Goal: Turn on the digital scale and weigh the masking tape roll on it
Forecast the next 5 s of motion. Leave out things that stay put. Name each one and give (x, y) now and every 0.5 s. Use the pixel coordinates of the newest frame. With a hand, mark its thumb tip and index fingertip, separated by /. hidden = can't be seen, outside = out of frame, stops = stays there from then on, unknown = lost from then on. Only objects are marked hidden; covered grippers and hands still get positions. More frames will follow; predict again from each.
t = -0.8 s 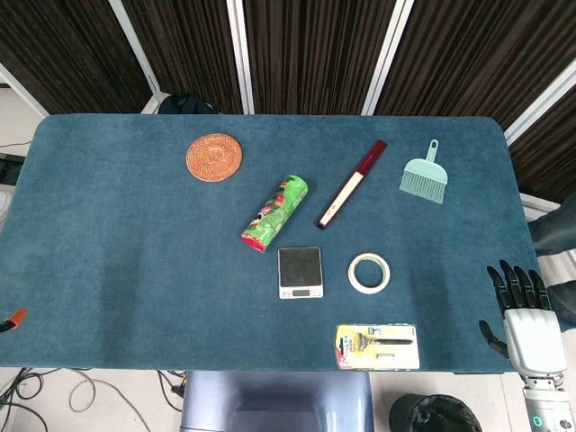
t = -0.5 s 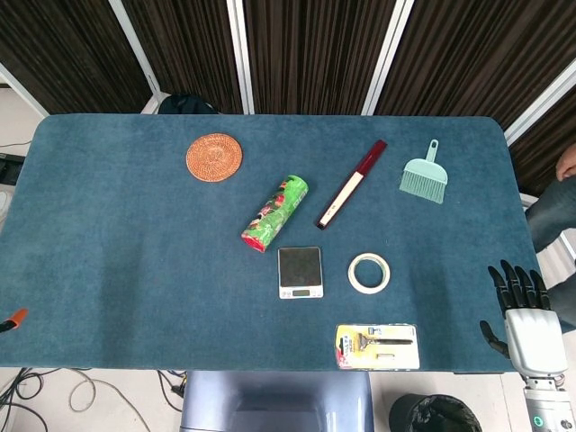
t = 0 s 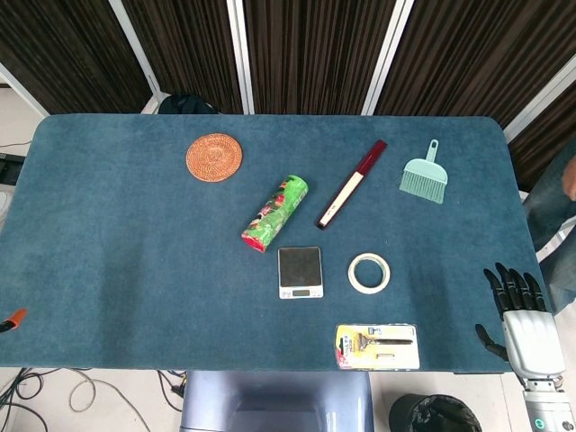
right robot hand: (478, 325)/(485, 269) (456, 319)/(455, 262) (413, 309)/(400, 258) (357, 301)/(327, 259) (330, 304)/(291, 268) (325, 311)/(289, 283) (320, 312)/(285, 289) (318, 314)/(284, 293) stops

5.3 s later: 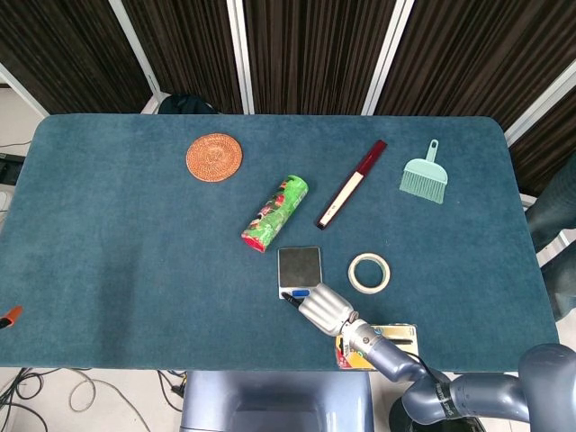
white masking tape roll: (369, 274) (369, 274) (369, 274) (369, 274) (369, 274) (369, 273) (361, 269) (336, 263) (306, 262) (299, 265) (301, 266)
right robot hand: (316, 314)/(283, 293) (317, 310)/(286, 287) (330, 302)/(303, 271) (350, 295)/(325, 255) (364, 295)/(339, 257) (368, 295)/(344, 256) (361, 290)/(339, 253) (337, 283)/(316, 251) (309, 283)/(285, 251) (301, 285)/(276, 251) (303, 286)/(274, 247)

